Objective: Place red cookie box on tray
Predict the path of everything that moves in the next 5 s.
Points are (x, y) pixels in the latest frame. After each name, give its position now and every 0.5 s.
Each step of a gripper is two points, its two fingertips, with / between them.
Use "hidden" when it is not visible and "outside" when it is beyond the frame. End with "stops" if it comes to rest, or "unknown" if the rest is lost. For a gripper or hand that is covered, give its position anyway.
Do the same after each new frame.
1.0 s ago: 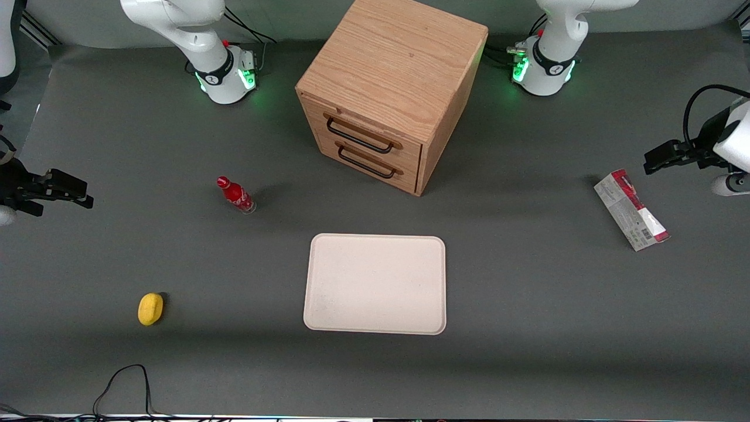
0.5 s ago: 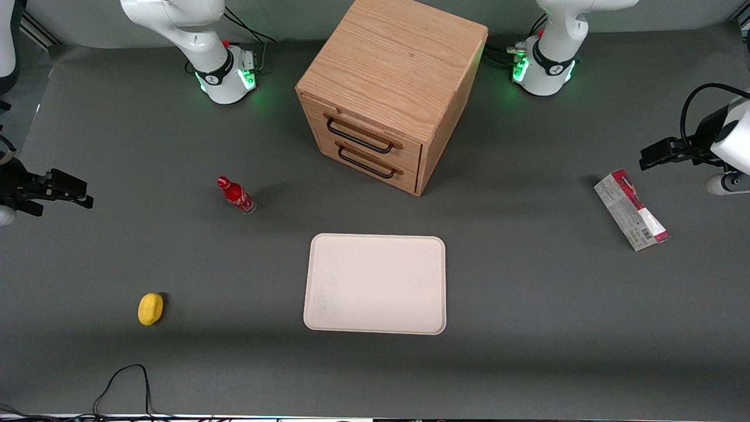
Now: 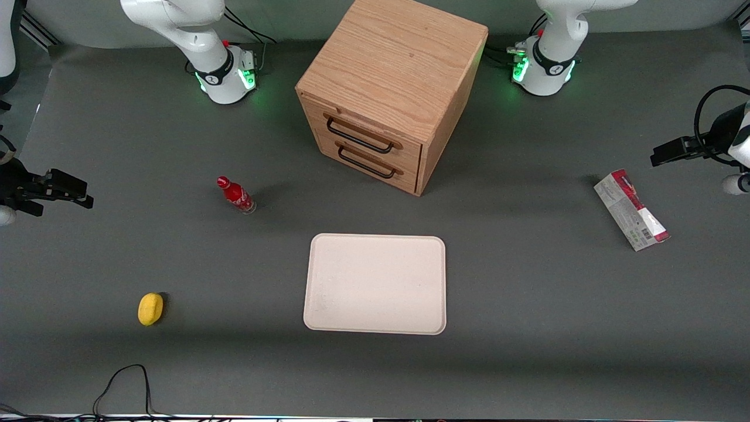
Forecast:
red and white cookie box: (632, 210) (632, 210) (632, 210) (632, 210) (632, 210) (632, 210) (632, 210) (632, 210) (632, 209) (632, 208) (648, 185)
gripper: (654, 161)/(701, 154) (660, 155)/(707, 147) (693, 152)/(739, 139) outside (717, 158)/outside (663, 203)/(695, 186) (636, 220)/(664, 204) (625, 219)/(650, 205) (629, 215)/(638, 210) (632, 211)/(633, 211) (668, 180)/(669, 179)

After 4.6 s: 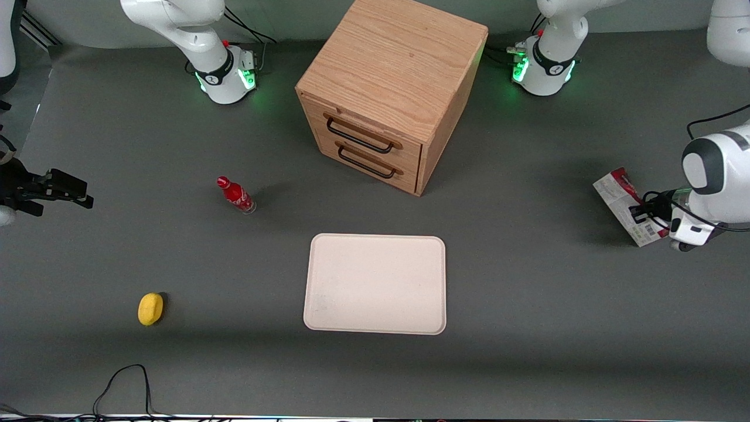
red and white cookie box: (632, 207) (650, 182) (668, 157) (652, 154) (569, 195) (487, 236) (436, 265) (434, 275) stops
gripper: (633, 209)/(634, 209) (674, 174)/(675, 174) (705, 138)/(707, 138) (643, 160)/(644, 159) (506, 224)/(507, 224) (449, 259)/(451, 259) (433, 271)/(434, 271) (433, 277)/(434, 277) (428, 282)/(433, 281) (411, 281)/(442, 278) (421, 284)/(455, 280)

